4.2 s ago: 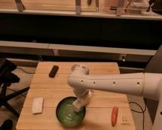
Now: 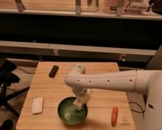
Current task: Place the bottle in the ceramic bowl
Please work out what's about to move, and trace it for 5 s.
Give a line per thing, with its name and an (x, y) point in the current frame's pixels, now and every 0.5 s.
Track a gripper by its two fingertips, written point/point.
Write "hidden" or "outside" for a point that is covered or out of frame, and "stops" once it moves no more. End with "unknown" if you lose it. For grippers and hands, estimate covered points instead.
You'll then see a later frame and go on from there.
clear plastic bottle: (82, 100) (82, 100) (82, 100) (82, 100) (82, 99) (82, 99) (82, 99) (80, 99) (76, 101) (75, 108) (75, 112)
green ceramic bowl: (73, 111) (73, 111) (73, 111) (73, 111) (73, 110) (73, 110) (74, 110) (74, 112) (75, 115) (76, 116) (76, 116)
robot's right gripper: (82, 99)/(82, 98) (83, 99)/(82, 98) (83, 99)/(82, 98) (83, 99)/(82, 98) (82, 99)/(81, 98) (83, 98)/(82, 98) (82, 98)/(81, 98) (82, 97)/(81, 97) (76, 99)/(75, 99) (74, 103)/(73, 103) (77, 111)/(72, 109)

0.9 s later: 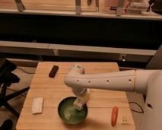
clear plastic bottle: (82, 100) (82, 100) (82, 99) (82, 99) (82, 99) (81, 99) (78, 100) (75, 106) (74, 112) stops
green ceramic bowl: (73, 111) (73, 111) (73, 110) (73, 110) (74, 110) (74, 111) (74, 114) (76, 116) stops
robot's right gripper: (83, 99)/(82, 98) (83, 99)/(82, 98) (82, 99)/(82, 98) (83, 98)/(82, 98) (82, 98)/(81, 98) (83, 98)/(81, 97) (78, 98)/(77, 98) (74, 102)/(73, 102) (77, 110)/(72, 109) (78, 109)/(72, 107) (82, 110)/(69, 106)

